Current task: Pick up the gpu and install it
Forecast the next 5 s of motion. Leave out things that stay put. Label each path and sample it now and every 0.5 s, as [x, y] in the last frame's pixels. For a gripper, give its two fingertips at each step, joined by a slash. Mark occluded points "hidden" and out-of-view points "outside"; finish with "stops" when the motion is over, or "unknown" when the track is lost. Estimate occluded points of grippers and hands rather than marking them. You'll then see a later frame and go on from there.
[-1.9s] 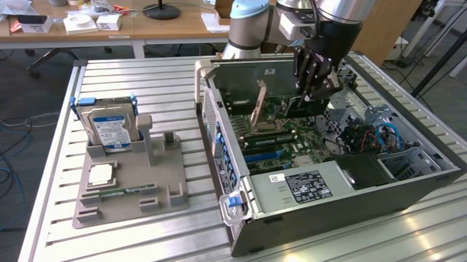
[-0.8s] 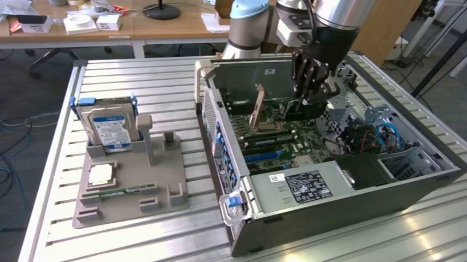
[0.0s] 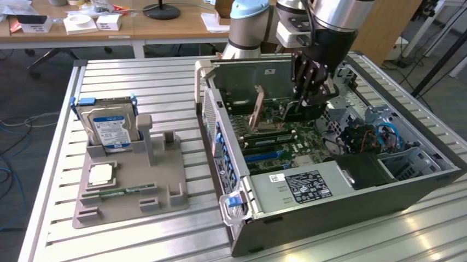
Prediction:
graphics card with metal bracket: [292, 111] [291, 112] [291, 112] [289, 113] [288, 115] [287, 116] [287, 117] [286, 118] stops
gripper: [295, 105]/[298, 111] [294, 107]/[297, 112] [294, 107]/[297, 113] [292, 108]/[295, 113] [291, 110]/[294, 115] [290, 111]/[294, 117] [289, 111]/[292, 117] stops

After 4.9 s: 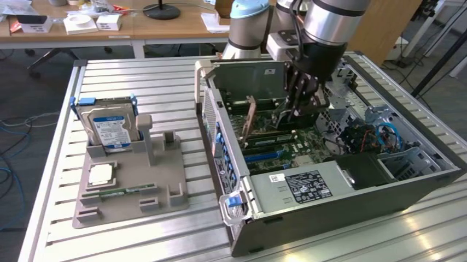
graphics card with metal bracket: [284, 119] [283, 120] [282, 120] [281, 122] [280, 124] [279, 126] [279, 127] [279, 128] stops
gripper: [288, 114]/[291, 120] [287, 115]/[290, 120] [286, 115]/[289, 121] [285, 116]/[288, 122] [284, 119]/[287, 124] [283, 121]/[286, 127] [283, 122]/[286, 128] [283, 122]/[286, 128] [283, 123]/[286, 129] [282, 124]/[285, 130] [281, 127]/[284, 133]

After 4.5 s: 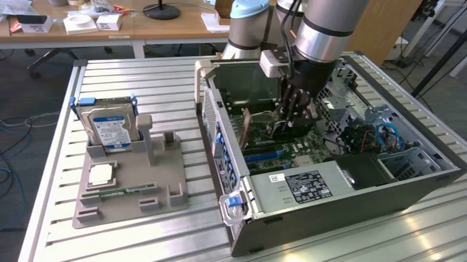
graphics card with metal bracket: [279, 130] [278, 132] [277, 133] [276, 134] [275, 135] [274, 136] [273, 137] [272, 139] stops
gripper: [282, 124]/[285, 130] [281, 127]/[284, 133] [280, 128]/[283, 134] [279, 129]/[282, 134] [278, 130]/[281, 136] [277, 132]/[280, 138] [277, 133]/[280, 139] [275, 134]/[278, 139] stops

